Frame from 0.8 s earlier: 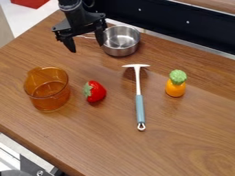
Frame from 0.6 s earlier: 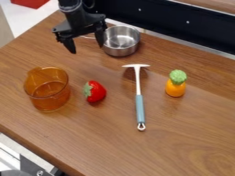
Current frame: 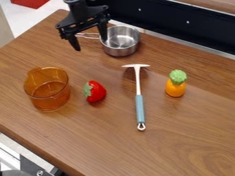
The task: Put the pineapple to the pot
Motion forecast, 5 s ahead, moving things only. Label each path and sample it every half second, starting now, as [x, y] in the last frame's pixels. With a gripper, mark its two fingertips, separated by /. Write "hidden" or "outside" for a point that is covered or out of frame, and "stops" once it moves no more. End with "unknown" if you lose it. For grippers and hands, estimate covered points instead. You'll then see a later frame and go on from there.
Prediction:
orange toy pineapple with green top: [176, 84] [176, 84] [176, 84] [176, 83] [170, 73] [156, 53] [142, 32] [127, 18] [121, 28] [117, 34] [117, 37]
black robot gripper: [79, 51]/[105, 41] [131, 67]/[157, 55] [168, 81]/[194, 69] [178, 89]/[203, 78] [168, 78]/[190, 66] [153, 58]/[172, 46] [138, 37]/[154, 27] [123, 23]/[135, 13] [118, 33]/[128, 23] [114, 38]/[126, 28] [109, 32]/[126, 22]

